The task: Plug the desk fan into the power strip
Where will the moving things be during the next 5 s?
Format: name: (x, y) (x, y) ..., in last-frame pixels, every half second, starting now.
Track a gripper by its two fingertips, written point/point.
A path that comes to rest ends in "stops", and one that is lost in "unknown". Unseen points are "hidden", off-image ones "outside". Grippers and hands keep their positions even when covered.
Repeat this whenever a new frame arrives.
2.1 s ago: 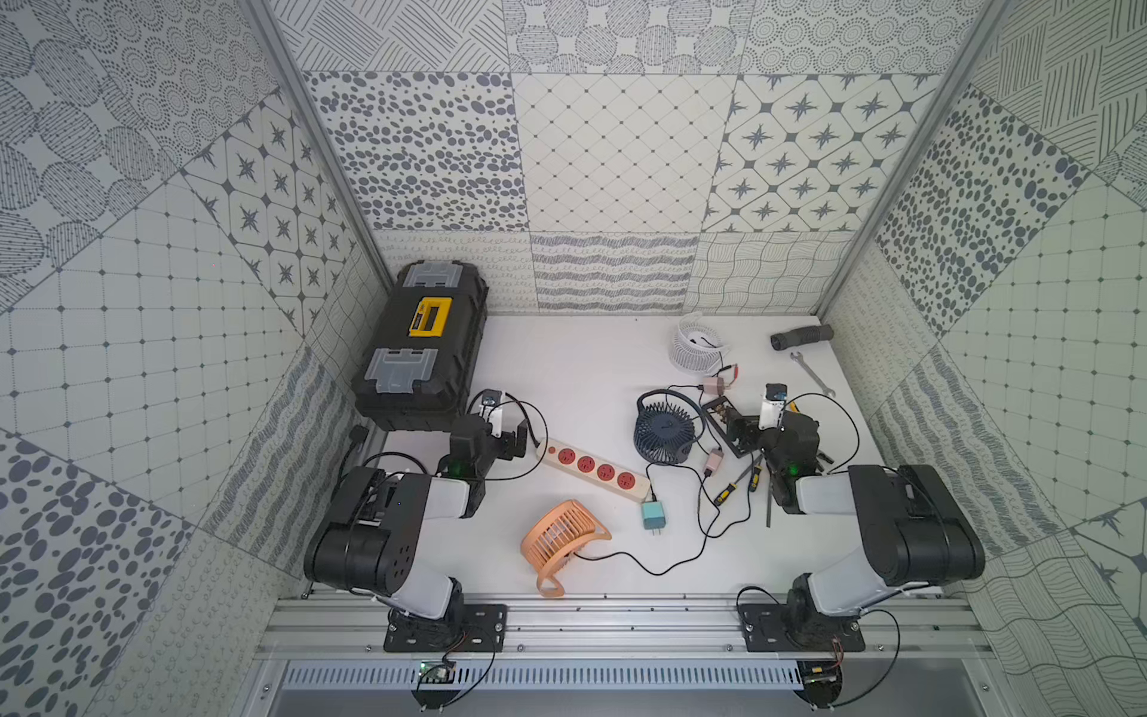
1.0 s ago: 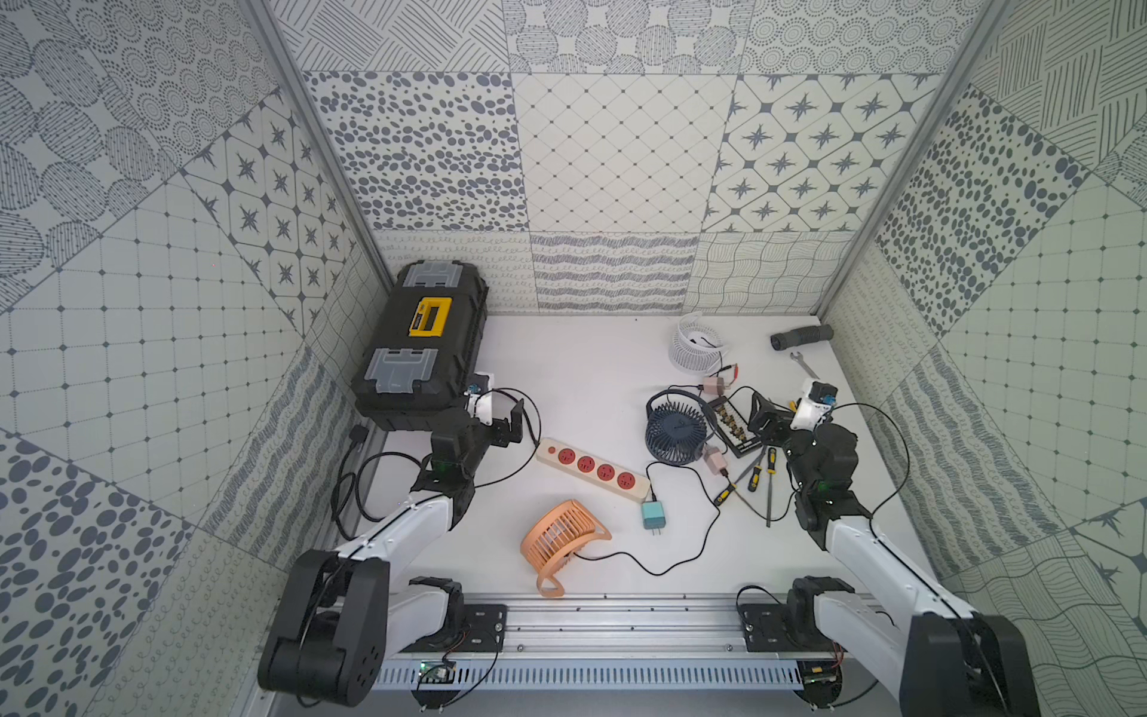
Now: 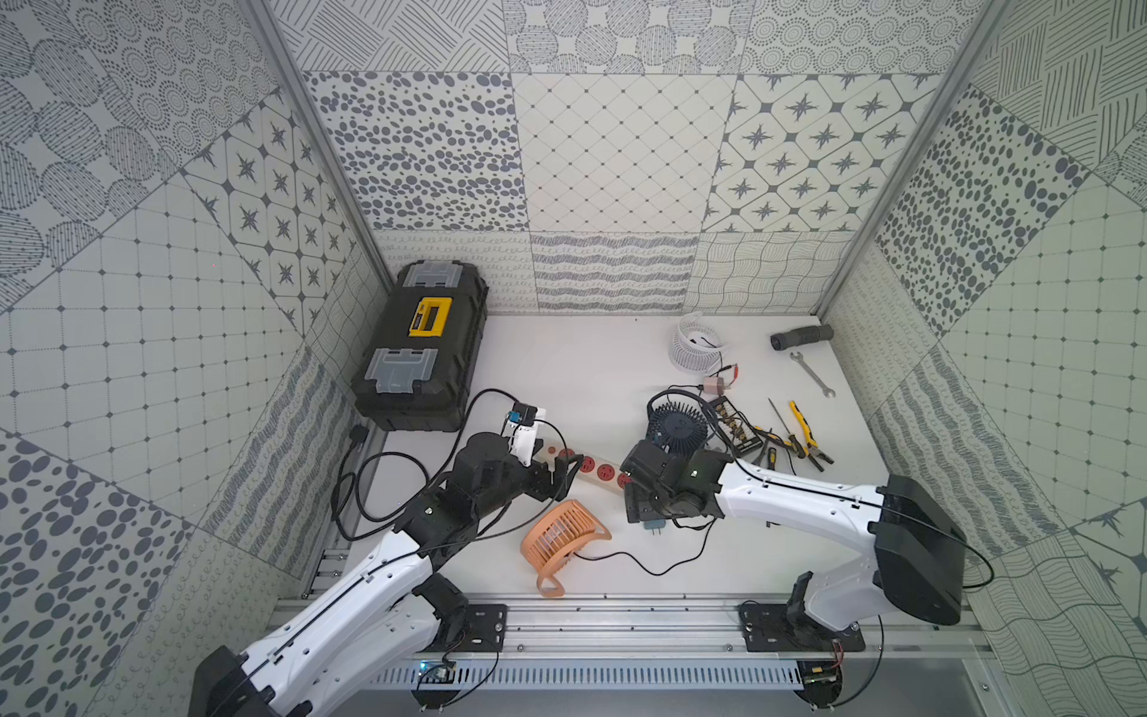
teal plug adapter: (652, 514) (652, 514) (652, 514) hidden (636, 439) (636, 437) (630, 430) (627, 429) (635, 447) (642, 466) (646, 475)
robot's left gripper: (542, 442)/(580, 457) (545, 449)/(583, 462) (546, 450)/(584, 462) (575, 455)/(610, 470) (620, 460)/(647, 476) (626, 444)/(642, 449) (628, 436)/(640, 440) (615, 424)/(624, 427) (634, 454)/(639, 457) (637, 466)/(641, 469) (638, 466)/(641, 468)
robot's right gripper: (630, 503)/(672, 500) (638, 509)/(671, 508) (639, 504)/(660, 504) (640, 452)/(661, 457) (629, 429)/(645, 439) (628, 428)/(642, 439) (634, 422)/(658, 440) (648, 446)/(654, 449) (653, 451)/(651, 450) (655, 456)/(653, 455) (654, 468)/(651, 467)

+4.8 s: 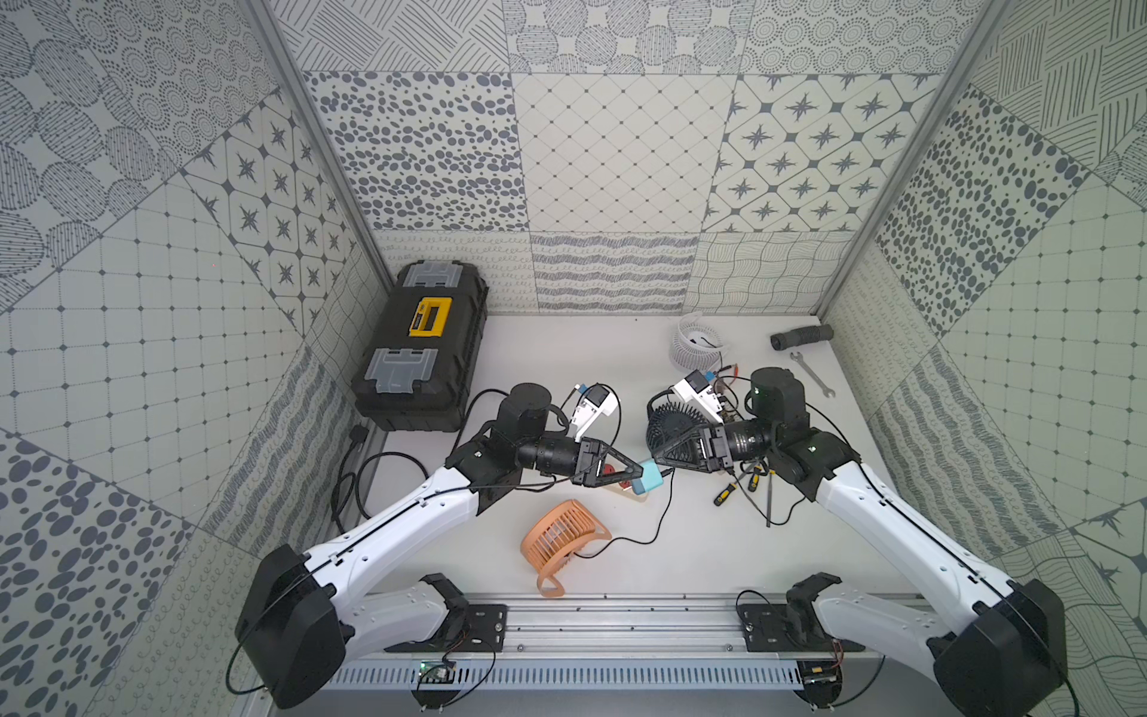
teal plug adapter: (647, 477) (645, 471) (643, 473) (634, 464) (623, 458) (619, 457) (607, 448) (593, 437) (586, 432) stops
robot's left gripper: (637, 469)/(641, 471) (639, 463)/(642, 465) (634, 465)/(642, 470) (579, 451)/(601, 452) (564, 467)/(586, 461) (574, 475)/(590, 469) (581, 455)/(595, 449) (563, 439)/(574, 434) (554, 424)/(570, 418) (558, 423)/(573, 418) (568, 421)/(576, 418)
robot's right gripper: (655, 460)/(652, 459) (652, 473)/(650, 472) (649, 473)/(648, 472) (636, 465)/(645, 462) (620, 463)/(630, 454) (617, 464)/(626, 455) (609, 448)/(619, 440) (590, 437)/(600, 429) stops

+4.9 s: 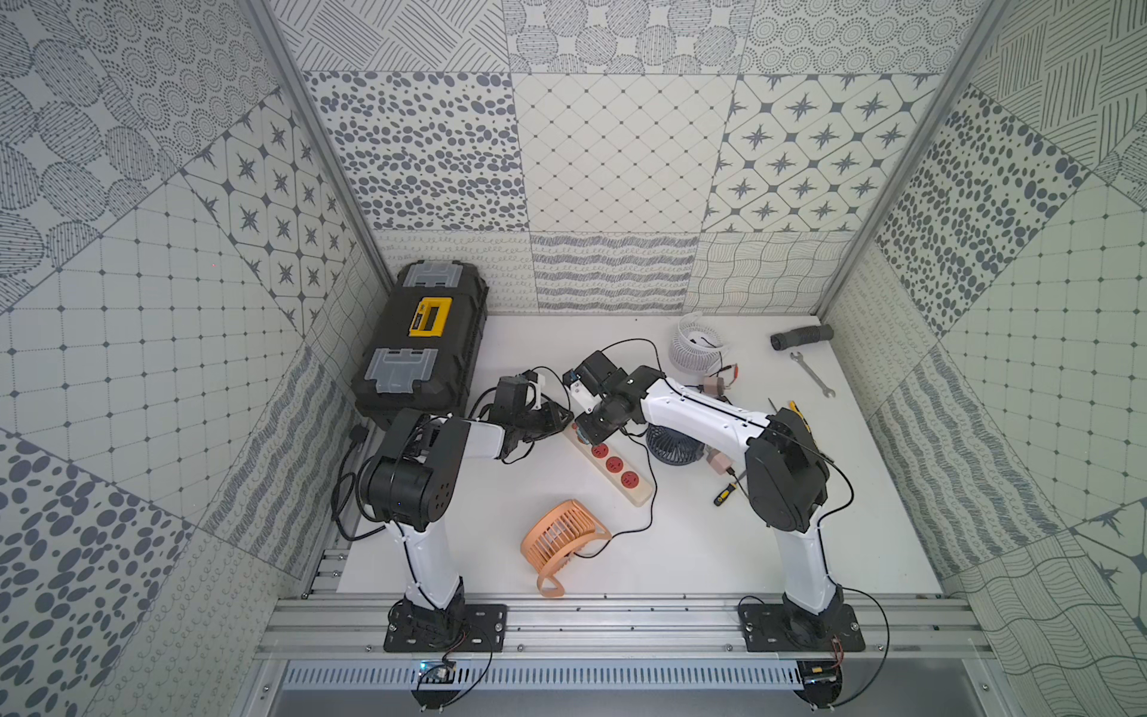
robot's left gripper: (566, 422)/(575, 418) (576, 425)/(583, 422) (575, 426)/(582, 423) (575, 426)/(582, 423) (574, 427)/(581, 424) (574, 435)/(581, 432) (580, 443)/(587, 440) (578, 441)/(587, 438) (563, 426)/(582, 425) (565, 436)/(588, 441) (570, 445)/(594, 452)
robot's right gripper: (584, 434)/(594, 427) (592, 437)/(603, 430) (591, 441)/(602, 434) (592, 445)/(603, 438) (592, 446)/(603, 440) (592, 447)/(604, 441) (597, 455)/(616, 446) (588, 459)/(630, 443) (627, 473)/(670, 465) (687, 462)/(729, 473) (708, 468)/(741, 474)

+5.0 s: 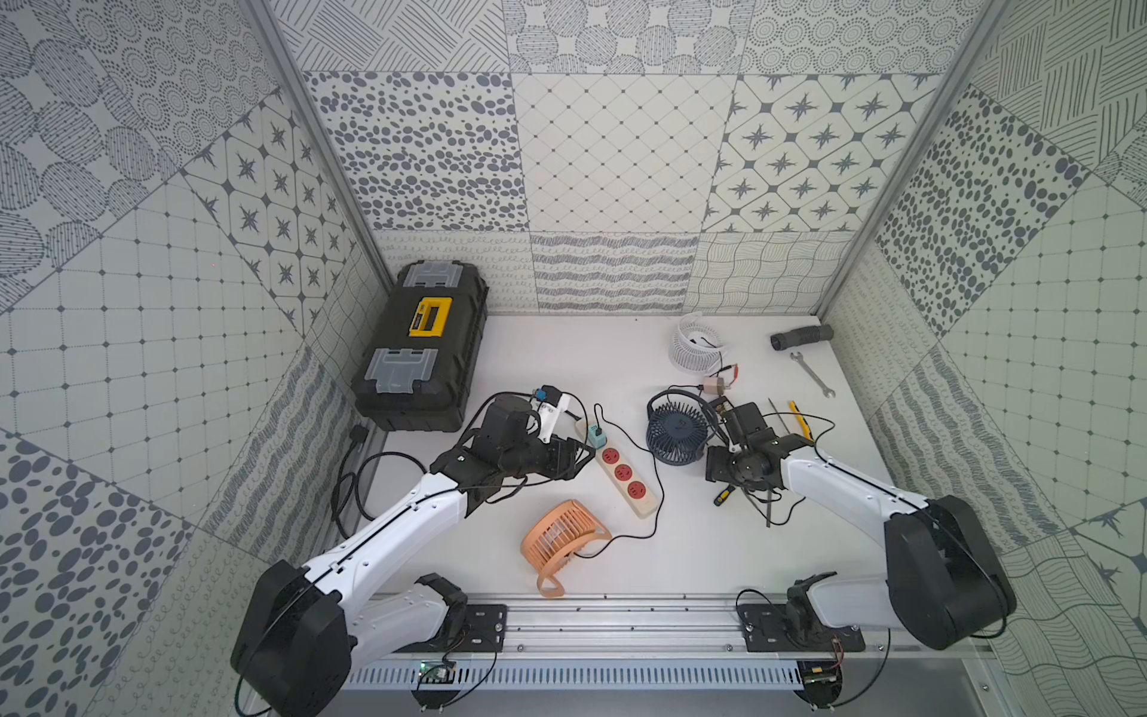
pink plug adapter: hidden hidden hidden hidden (681, 421) hidden hidden hidden hidden (666, 505) (663, 494)
robot's left gripper: (570, 445)/(594, 452) (569, 446)/(593, 453) (568, 428)/(593, 436) (593, 407)/(613, 420) (617, 428)/(632, 441) (643, 457)/(656, 471) (650, 471)/(665, 485) (649, 479)/(666, 499) (659, 473)/(668, 501) (659, 482)/(665, 500) (658, 490)/(660, 497)
robot's right gripper: (708, 468)/(741, 474) (712, 462)/(723, 463) (732, 398)/(745, 400) (689, 394)/(700, 392) (674, 455)/(684, 450) (719, 455)/(733, 452) (710, 513)/(724, 512) (676, 509)/(684, 509) (671, 508)/(675, 505) (672, 514)/(674, 509) (666, 506)/(666, 500)

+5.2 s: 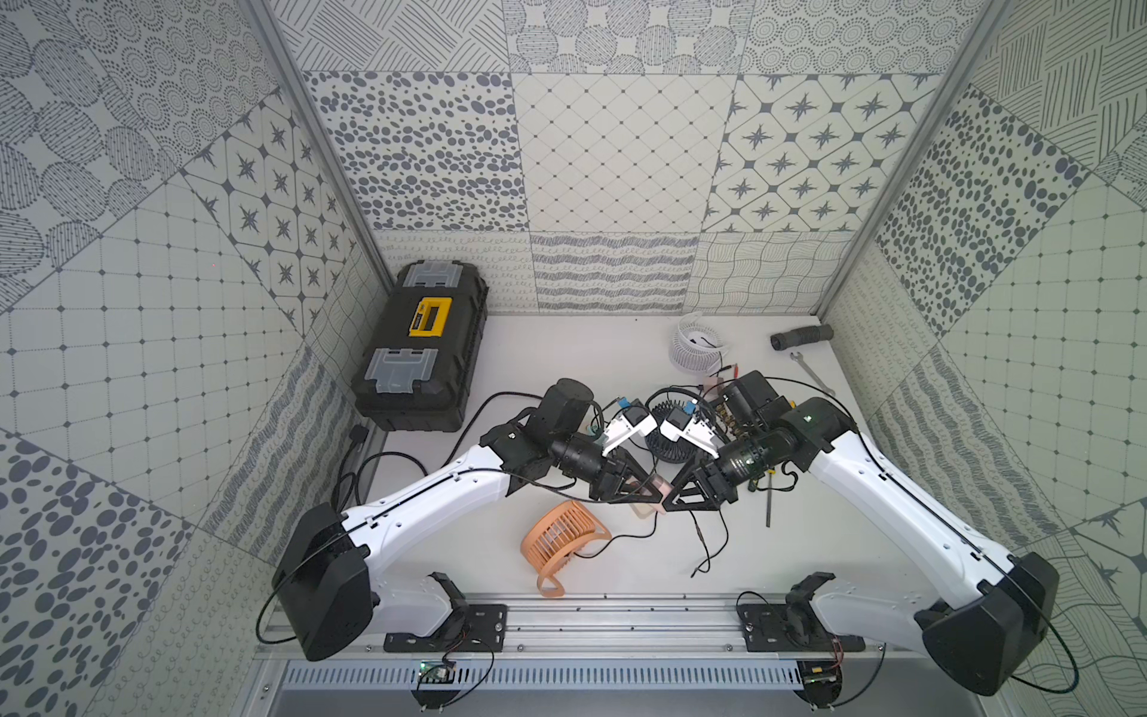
pink plug adapter: (661, 489) (648, 445) (643, 412) (642, 405) (643, 402) (643, 402) (642, 424) (642, 466) (620, 450) (609, 446) (608, 448)
robot's left gripper: (658, 491)/(660, 498) (636, 445)/(642, 449) (637, 409)/(642, 411) (637, 403)/(640, 407) (640, 406)/(642, 409) (640, 403)/(642, 407) (627, 412)/(637, 421) (585, 437)/(605, 438) (573, 464)/(586, 460) (578, 457)/(589, 453) (581, 453)/(591, 449)
robot's right gripper: (665, 506)/(669, 494) (676, 445)/(693, 432) (651, 445)/(657, 443) (649, 427)/(646, 423) (647, 420)/(644, 417) (646, 416)/(643, 413) (648, 428)/(649, 426) (646, 476)/(657, 471) (623, 461)/(634, 456) (613, 457)/(624, 453) (611, 459)/(622, 454)

